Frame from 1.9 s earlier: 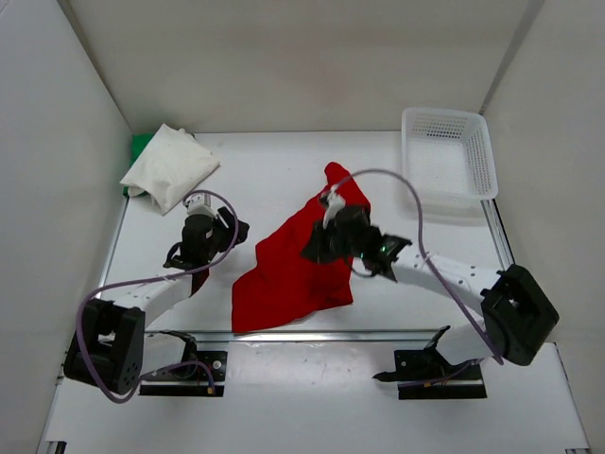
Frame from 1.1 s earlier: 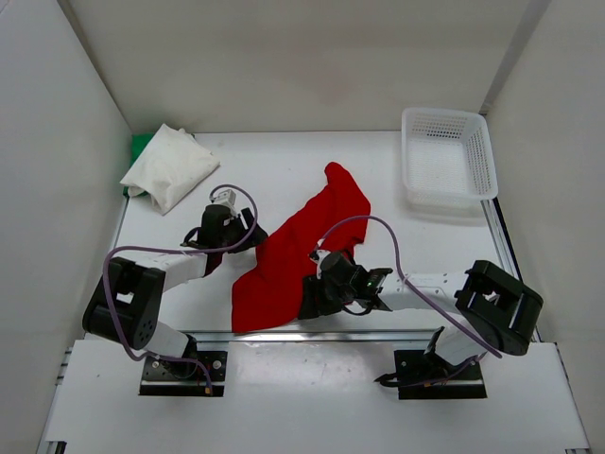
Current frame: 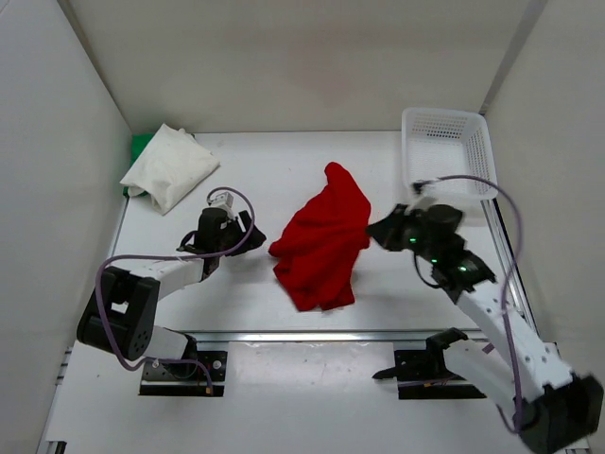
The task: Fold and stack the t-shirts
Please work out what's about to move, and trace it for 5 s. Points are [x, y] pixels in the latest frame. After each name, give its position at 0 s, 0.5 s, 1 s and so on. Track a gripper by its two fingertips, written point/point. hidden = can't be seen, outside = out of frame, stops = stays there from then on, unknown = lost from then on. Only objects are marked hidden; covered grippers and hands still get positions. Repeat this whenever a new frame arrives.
red t-shirt: [324, 241] [335, 244] [328, 225] [304, 162] [279, 210] [276, 224] stops
robot's left gripper: [247, 242]/[265, 237] [279, 264]/[296, 262] [288, 275]/[288, 275] [221, 116]/[221, 116] [188, 231]/[207, 224] [195, 252]/[205, 245] [189, 267]/[197, 257] [187, 266]/[191, 259] [193, 250]/[193, 250] [209, 233]/[209, 233] [216, 238]/[216, 238]
robot's right gripper: [365, 229]/[366, 229] [386, 244]/[387, 245] [374, 242]/[376, 242] [380, 115]/[381, 115] [383, 221]/[384, 222] [379, 219]/[380, 220] [370, 203]/[380, 209] [360, 221]/[369, 225] [379, 255]/[390, 260] [392, 286]/[404, 293] [383, 280]/[393, 285]

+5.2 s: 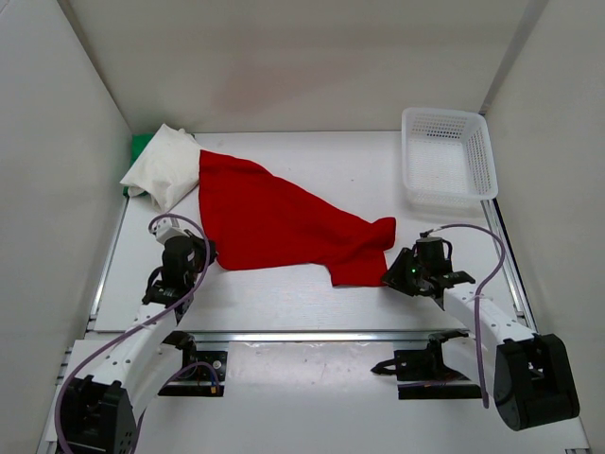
red t-shirt: [279, 221] [281, 213] [308, 192] [321, 197] [304, 162] [293, 123] [292, 178] [295, 210] [297, 208] [297, 199] [297, 195]
robot's left gripper: [212, 241]/[212, 241] [213, 242]/[213, 242] [170, 110]/[170, 110] [167, 103]/[167, 103] [197, 112]/[197, 112] [157, 87]/[157, 87] [191, 238]/[191, 238] [191, 259]/[191, 259] [192, 239]/[192, 239] [191, 222]/[191, 222] [187, 218]/[192, 211]
robot's right gripper: [382, 279]/[390, 284] [385, 280]/[387, 281] [448, 128]/[451, 129] [424, 61]/[427, 61] [410, 65]/[412, 66] [447, 42]/[450, 42] [396, 264]/[398, 265] [387, 289]/[389, 290] [388, 234]/[389, 235] [384, 193]/[385, 194] [377, 170]/[382, 172]

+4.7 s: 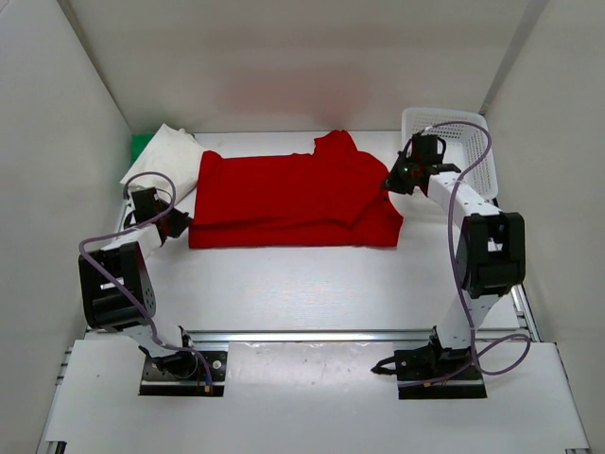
red t-shirt: [297, 197] [297, 194] [297, 194] [297, 194] [299, 207] [302, 226] [302, 232] stops
robot's left gripper: [190, 219]/[190, 219] [185, 219]/[189, 213] [193, 252]/[199, 243] [200, 235]/[200, 235] [192, 240]/[192, 240] [185, 274]/[185, 274] [178, 270]/[190, 256] [255, 255]/[257, 255] [263, 256]/[265, 255] [254, 262]/[257, 261] [262, 263]/[264, 262]
robot's right gripper: [383, 185]/[385, 186] [373, 169]/[383, 174] [391, 238]/[399, 243] [394, 228]/[396, 230] [403, 235]/[405, 237] [410, 270]/[411, 272] [417, 250]/[430, 263] [365, 259]/[367, 260] [359, 256]/[361, 257] [350, 249]/[352, 249] [341, 215]/[343, 215]

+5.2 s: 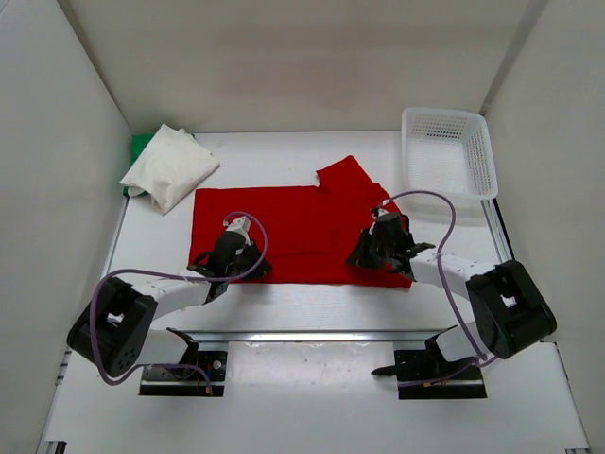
red t-shirt: [302, 232] [302, 238] [301, 247] stops
robot's left gripper: [268, 266]/[270, 266] [261, 284]/[263, 284] [242, 224]/[245, 222] [198, 200]/[203, 196] [187, 203]/[196, 197] [193, 201]/[196, 200] [197, 200]/[197, 200] [201, 201]/[201, 201] stops
robot's right gripper: [347, 259]/[349, 260] [353, 280]/[354, 280] [348, 253]/[351, 254] [339, 273]/[342, 273] [339, 276]/[341, 276] [335, 267]/[337, 267] [335, 215]/[339, 215] [351, 162]/[360, 164] [342, 169]/[350, 169] [347, 165]/[349, 165] [366, 171]/[368, 171]

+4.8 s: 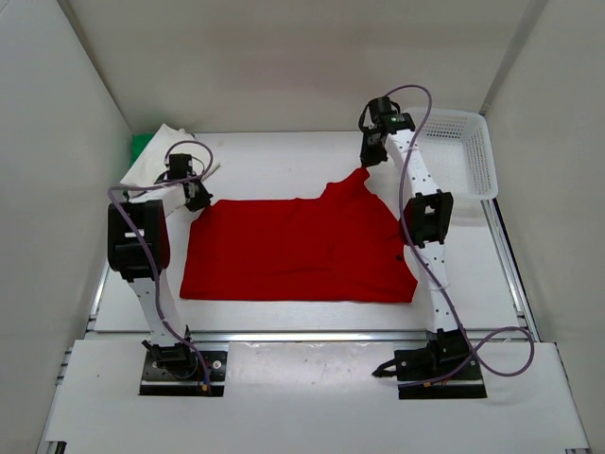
red t-shirt: [301, 248] [298, 252] [298, 253] [300, 261] stops
robot's left gripper: [207, 203]/[207, 203] [204, 197]/[204, 197] [189, 211]/[189, 211] [185, 219]/[185, 219] [180, 249]/[189, 238] [218, 222]/[223, 218] [234, 240]/[238, 237] [236, 235]/[239, 233] [238, 233]/[241, 231] stops
robot's right gripper: [362, 166]/[364, 166] [377, 211]/[379, 211] [381, 220]/[384, 220] [398, 247]/[400, 248] [393, 272]/[398, 275] [368, 247]/[372, 248] [350, 249]/[360, 249] [346, 270]/[348, 270] [341, 278]/[346, 278] stops

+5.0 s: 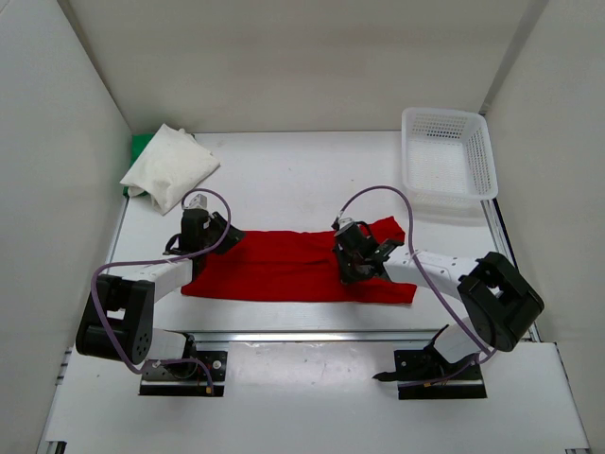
red t-shirt: [302, 265] [302, 265] [302, 265] [302, 265] [302, 265] [302, 264] [302, 264] [296, 251] [281, 219] stops
robot's left gripper: [241, 236]/[244, 233] [241, 236]/[244, 233] [246, 237]/[250, 235] [240, 233]/[243, 230] [228, 238]/[230, 235] [219, 240]/[220, 236] [241, 233]/[246, 228] [264, 248]/[270, 246] [260, 262]/[267, 260] [259, 265]/[267, 263] [254, 256]/[262, 254]
robot's right gripper: [341, 278]/[343, 278] [334, 282]/[336, 281] [363, 244]/[365, 244] [394, 229]/[400, 235] [389, 226]/[391, 228] [398, 227]/[400, 229] [382, 218]/[384, 219] [351, 226]/[352, 227] [315, 151]/[323, 154] [324, 233]/[333, 234] [291, 246]/[298, 248]

